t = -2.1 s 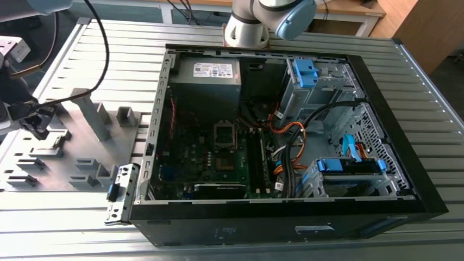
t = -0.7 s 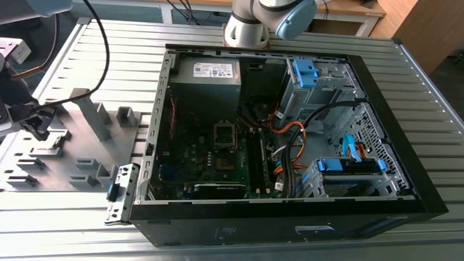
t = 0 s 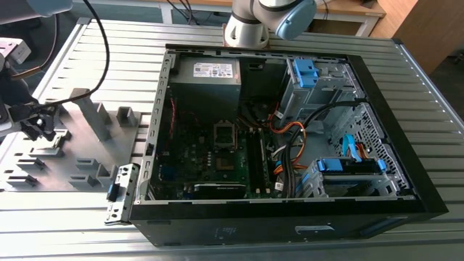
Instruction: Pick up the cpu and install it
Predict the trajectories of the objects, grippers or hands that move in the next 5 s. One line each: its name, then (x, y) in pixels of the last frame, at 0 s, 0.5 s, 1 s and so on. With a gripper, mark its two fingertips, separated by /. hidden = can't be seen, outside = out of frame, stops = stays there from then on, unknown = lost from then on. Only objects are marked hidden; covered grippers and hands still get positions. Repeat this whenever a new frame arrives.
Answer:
gripper: (52, 138)/(39, 138) (57, 138)/(33, 137) (58, 138)/(33, 137) (60, 141)/(36, 140) stops

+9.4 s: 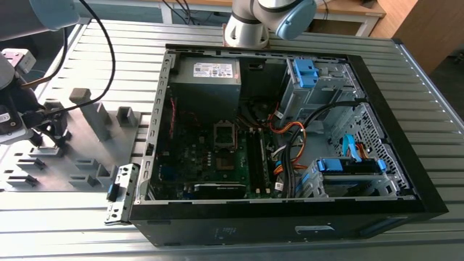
small square CPU chip: (48, 144) (48, 144) (48, 144) (48, 144) (48, 144) (47, 142) (44, 140) (43, 139) (42, 139) (40, 136) (37, 133)
gripper: (61, 143)/(41, 143) (61, 143)/(41, 143) (60, 143)/(42, 143) (60, 143)/(42, 143) (60, 143)/(41, 143) (59, 141)/(40, 141) (57, 139)/(37, 139) (55, 137)/(35, 137) (55, 137)/(35, 137) (53, 135)/(33, 135) (50, 131)/(30, 131)

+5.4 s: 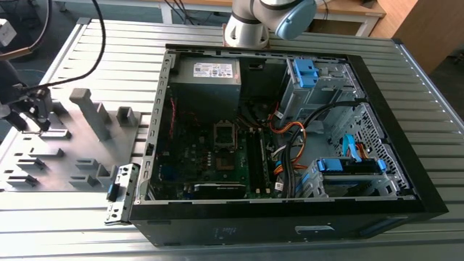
small square CPU chip: (33, 130) (28, 125) (26, 123) (25, 122) (24, 120) (22, 119) (20, 116) (14, 110) (8, 104) (3, 99) hidden
gripper: (47, 128)/(26, 128) (42, 123)/(20, 123) (39, 119)/(17, 119) (38, 119)/(17, 119) (38, 119)/(17, 119) (38, 119)/(16, 118) (34, 114)/(12, 114) (29, 109)/(6, 109) (22, 102)/outside (17, 95)/outside (13, 91)/outside

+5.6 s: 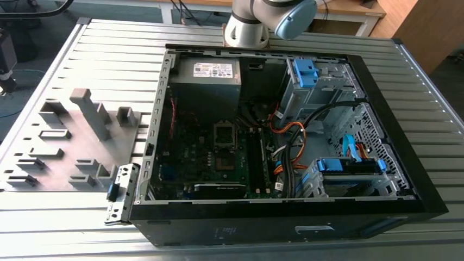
small square CPU chip: hidden hidden (2, 92) (7, 92) (14, 92) (25, 93) (36, 93) (47, 94) (52, 94) stops
gripper: (12, 89)/outside (11, 89)/outside (14, 89)/outside (21, 90)/outside (30, 90)/(5, 90) (40, 91)/(15, 90) (51, 91)/(26, 91) (62, 92)/(37, 91) (68, 92)/(44, 91) stops

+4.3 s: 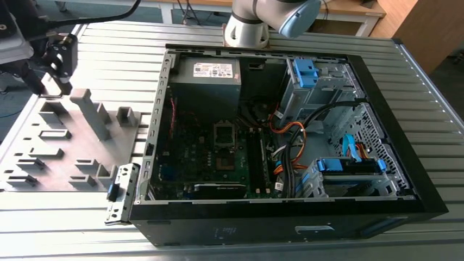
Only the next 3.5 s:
small square CPU chip: (52, 94) (51, 92) (53, 91) (56, 91) (67, 92) (79, 93) (90, 93) (97, 94)
gripper: (68, 91)/(43, 91) (66, 89)/(41, 88) (66, 89)/(41, 88) (72, 89)/(47, 89) (80, 90)/(56, 89) (92, 90)/(67, 89) (104, 91)/(80, 90) (116, 91)/(92, 91)

